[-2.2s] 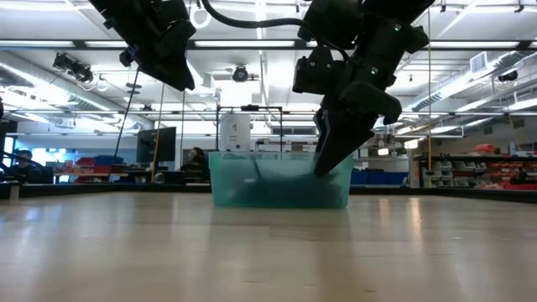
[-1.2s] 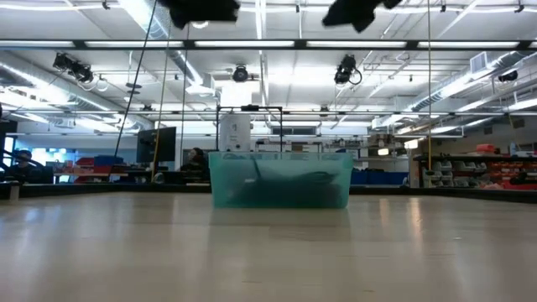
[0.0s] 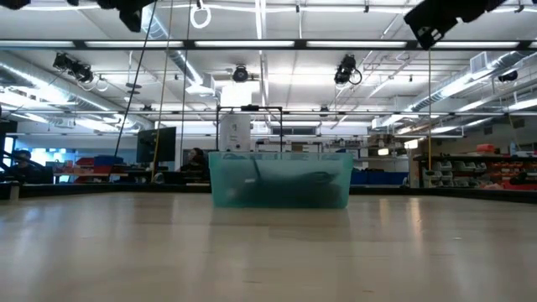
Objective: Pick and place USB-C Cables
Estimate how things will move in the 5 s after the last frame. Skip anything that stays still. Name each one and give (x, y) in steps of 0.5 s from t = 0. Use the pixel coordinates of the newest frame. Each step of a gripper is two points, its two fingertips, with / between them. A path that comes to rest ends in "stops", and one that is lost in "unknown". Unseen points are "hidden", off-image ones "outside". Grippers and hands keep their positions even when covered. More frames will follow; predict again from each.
robot's left gripper: outside (159, 4)/(158, 3) (151, 17)/(151, 17) (150, 20)/(149, 20) (147, 11)/(146, 9) (143, 23)/(143, 23) (135, 27)/(135, 27) (127, 25)/(127, 25) (128, 26)/(127, 24) (128, 26)/(127, 24) (131, 30)/(130, 28)
robot's right gripper: (404, 17)/(404, 17) (429, 36)/(429, 36) (439, 39)/(438, 39) (438, 50)/(437, 50) (441, 43)/(441, 43) (442, 60)/(442, 60) (455, 41)/(455, 41) (453, 42)/(452, 42) (450, 48)/(449, 48) (442, 62)/(442, 62) (436, 67)/(436, 67)

